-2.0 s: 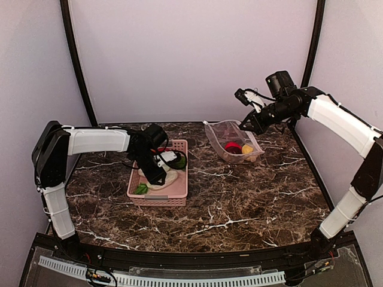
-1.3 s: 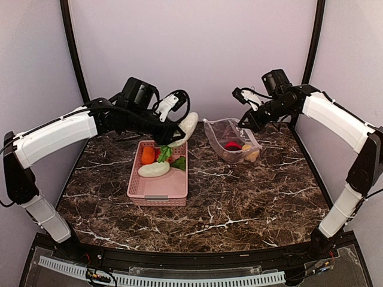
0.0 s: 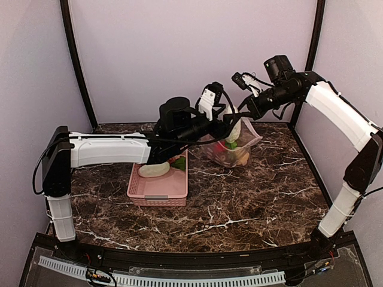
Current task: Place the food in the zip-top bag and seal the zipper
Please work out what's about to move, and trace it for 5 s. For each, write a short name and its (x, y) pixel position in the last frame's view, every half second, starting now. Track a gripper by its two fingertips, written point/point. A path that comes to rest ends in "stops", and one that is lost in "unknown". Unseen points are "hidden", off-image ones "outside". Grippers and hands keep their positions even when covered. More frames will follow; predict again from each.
clear zip-top bag: (230, 142) (237, 134) (244, 126) (238, 137) (240, 138) (240, 140) (240, 140) (239, 140) (239, 139) (243, 137) (250, 136)
white radish with green leaves: (232, 127) (238, 148) (245, 141) (241, 150) (243, 154) (244, 156) (243, 156) (242, 156) (241, 155) (244, 152) (250, 150)
white radish with green leaves: (159, 168) (159, 168) (159, 168) (159, 168) (159, 168) (159, 168) (160, 168) (163, 169) (171, 163) (190, 143) (200, 137)
red spotted toy mushroom: (221, 148) (223, 143) (229, 138) (237, 140) (235, 143) (233, 146) (233, 146) (233, 145) (233, 145) (238, 142) (252, 136)
yellow toy food: (242, 157) (245, 154) (249, 148) (253, 144) (252, 145) (250, 148) (250, 148) (250, 148) (250, 148) (256, 146) (268, 144)
robot's left gripper: (226, 107)/(239, 115) (211, 97)/(227, 106) (174, 113)/(191, 118) (150, 155)/(166, 164) (147, 165)/(159, 174) (148, 163)/(156, 175) (147, 168)/(153, 179) (149, 170)/(155, 178) (155, 167)/(161, 176) (177, 146)/(184, 152) (187, 149)/(194, 154)
robot's right gripper: (236, 114)/(236, 113) (237, 113)/(237, 113) (256, 94)/(256, 94) (242, 119)/(242, 119) (243, 120)/(243, 120) (245, 118)/(245, 118) (245, 118)/(245, 118) (245, 119)/(245, 119) (243, 118)/(243, 118) (261, 95)/(261, 94) (257, 110)/(258, 110)

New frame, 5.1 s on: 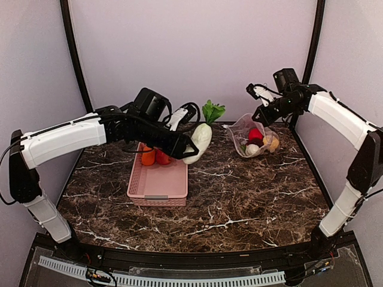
clear zip-top bag: (252, 136) (249, 138) (248, 138) (246, 139) (245, 140) (244, 141) (249, 127) (249, 130) (247, 142) (249, 143) (251, 143)
white radish with green leaves: (251, 149) (245, 151) hidden (239, 158) (238, 158) (237, 159) (246, 145) (247, 145) (243, 156) (246, 157) (247, 157)
white radish with green leaves: (202, 136) (216, 133) (235, 140) (242, 138) (243, 138) (247, 146) (255, 137) (257, 139) (256, 150) (258, 150) (259, 149)
red spotted toy mushroom: (255, 135) (250, 138) (250, 138) (241, 141) (236, 145) (236, 145) (234, 135) (239, 131) (244, 135) stops
yellow toy food: (271, 143) (266, 146) (264, 147) (260, 150) (258, 153) (258, 154) hidden (264, 139) hidden hidden (262, 142)
robot's left gripper: (190, 149)/(198, 153) (207, 150)/(215, 150) (234, 160)/(240, 154) (242, 151)/(246, 141) (238, 143)/(240, 132) (237, 141)/(240, 126) (233, 125)/(241, 116) (150, 130)/(172, 131) (140, 143)/(159, 147) (140, 147)/(158, 150) (141, 151)/(158, 154)
robot's right gripper: (253, 118)/(253, 118) (245, 119)/(246, 119) (244, 119)/(244, 119) (244, 118)/(244, 117) (245, 118)/(245, 118) (245, 118)/(245, 118) (254, 102)/(254, 102) (250, 111)/(250, 111) (247, 126)/(248, 126) (257, 124)/(257, 124) (256, 124)/(256, 124)

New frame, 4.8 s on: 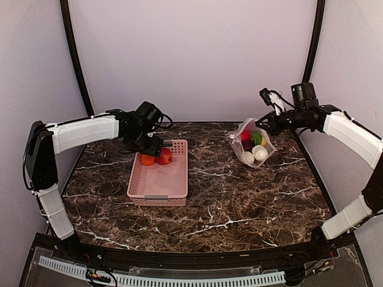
small orange pumpkin: (148, 156) (147, 157) (148, 157) (148, 157) (147, 157) (148, 155) (152, 161) (163, 181) (172, 184) (172, 183) (167, 179)
robot's left gripper: (142, 149)/(159, 152) (140, 152)/(154, 155) (143, 150)/(155, 153) (144, 152)/(155, 154) (145, 153)/(155, 155) (146, 152)/(154, 154) (155, 157)/(163, 159) (160, 173)/(175, 179) (158, 169)/(179, 176) (162, 178)/(180, 183) (161, 177)/(177, 182)

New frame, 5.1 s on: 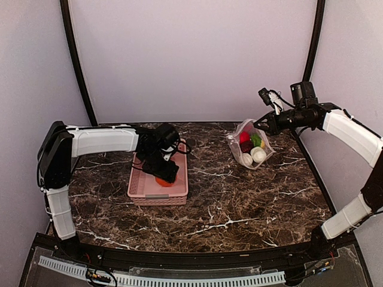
clear zip-top bag: (250, 144) (247, 142) (240, 142) (236, 144) (233, 145) (230, 145) (230, 144) (232, 144) (232, 144) (234, 134) (239, 135)
white radish with green leaves: (246, 159) (243, 159) (236, 161) (231, 165) (227, 164) (222, 163) (222, 163) (224, 164) (223, 164) (225, 147) (232, 149)
white radish with green leaves: (258, 151) (255, 151) (248, 153) (244, 156) (240, 157) (237, 158) (238, 158) (240, 159) (240, 159) (241, 150) (248, 151)
small orange pumpkin: (165, 178) (183, 147) (220, 134) (239, 134) (235, 134) (231, 138) (229, 143) (231, 144) (230, 144) (238, 134) (242, 136)
red spotted toy mushroom: (244, 138) (240, 139) (236, 142) hidden hidden (224, 149) hidden (215, 151) (215, 152) (212, 146) (218, 146)
yellow toy food: (260, 144) (258, 144) (254, 145) hidden hidden (245, 157) (244, 157) hidden hidden (238, 159) hidden
robot's left gripper: (158, 174)/(174, 181) (171, 138)/(186, 143) (216, 135)/(228, 143) (233, 131)/(247, 136) (222, 136)/(239, 138) (219, 134)/(241, 136) (220, 130)/(244, 133) (211, 135)/(224, 134) (214, 149)/(220, 146) (229, 124)/(229, 124) (225, 129)/(231, 127)
robot's right gripper: (255, 125)/(255, 125) (252, 118)/(252, 118) (243, 115)/(243, 115) (238, 116)/(239, 116) (237, 117)/(237, 117) (235, 116)/(235, 116) (236, 116)/(236, 116) (235, 118)/(235, 117) (235, 119)/(235, 118) (246, 102)/(246, 102) (250, 105)/(251, 105)

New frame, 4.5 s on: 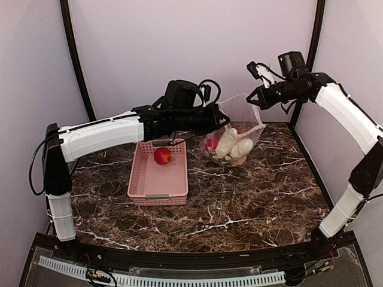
clear zip-top bag: (234, 133) (240, 135) (245, 138) (244, 142) (244, 144) (243, 145) (243, 148) (244, 153) (244, 153) (244, 155) (244, 157)
white radish with green leaves: (226, 145) (232, 150) (239, 155) (238, 158) (238, 160) (238, 161) (238, 164) (238, 167) stops
white radish with green leaves: (241, 149) (248, 151) (255, 152) (255, 157) (254, 159) (253, 160) (253, 162) (253, 166) (253, 167) (253, 169) (253, 170)
small orange pumpkin: (239, 133) (242, 137) (245, 140) (245, 142) (244, 143) (244, 143) (245, 144) (247, 145) stops
red spotted toy mushroom: (211, 145) (219, 146) (227, 147) stops
robot's left gripper: (229, 122)/(229, 122) (224, 130)/(232, 127) (191, 137)/(212, 136) (146, 127)/(171, 128) (153, 146)/(174, 150) (148, 149)/(168, 152) (150, 151)/(169, 153) (154, 149)/(170, 153) (152, 149)/(170, 152) (153, 154)/(169, 156) (156, 154)/(170, 155)
robot's right gripper: (248, 100)/(248, 100) (251, 105)/(251, 105) (249, 110)/(249, 110) (246, 116)/(247, 115) (246, 120)/(246, 120) (247, 121)/(247, 121) (246, 129)/(247, 129) (247, 134)/(247, 133) (247, 134)/(247, 134) (246, 137)/(246, 136) (245, 138)/(245, 138)

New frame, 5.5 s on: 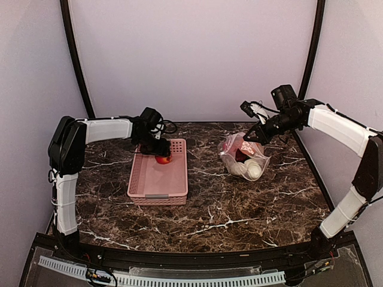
clear zip-top bag: (244, 157) (244, 154) (244, 149) (241, 146) (235, 146) (229, 148) (226, 148) (225, 147) (226, 148) (228, 151) (228, 153)
white radish with green leaves: (238, 169) (237, 167) (237, 164) (232, 163) (226, 164) (219, 165) (213, 164) (211, 164) (215, 166) (217, 170) (218, 172)
white radish with green leaves: (253, 170) (252, 168) (252, 164) (248, 162) (241, 163) (235, 165) (230, 165) (228, 166) (232, 167) (234, 169) (235, 170)
small orange pumpkin: (247, 148) (247, 147) (247, 145) (243, 145) (236, 147) (228, 149) stops
red apple: (163, 156) (163, 152) (173, 139) (191, 135) (215, 132) (225, 132) (223, 140) (223, 149) (225, 151) (225, 153) (226, 155)
red spotted toy mushroom: (227, 148) (228, 147) (232, 146) (230, 146) (224, 150) (214, 154) (211, 154) hidden hidden hidden (208, 157)
yellow toy food: hidden hidden hidden hidden hidden hidden hidden (241, 164) (242, 163) hidden (235, 157)
robot's left gripper: (157, 154)/(169, 155) (155, 150)/(168, 151) (164, 137)/(177, 139) (183, 133)/(195, 135) (207, 131)/(218, 135) (217, 129)/(230, 131) (215, 131)/(229, 133) (212, 129)/(231, 131) (196, 112)/(212, 115) (188, 148)/(201, 159) (194, 144)/(206, 159)
robot's right gripper: (245, 138)/(245, 138) (246, 136)/(246, 136) (247, 130)/(247, 130) (243, 122)/(243, 122) (235, 119)/(235, 119) (230, 118)/(230, 118) (229, 118)/(229, 118) (229, 118)/(229, 118) (229, 122)/(230, 122) (230, 124)/(230, 124) (232, 127)/(232, 126)

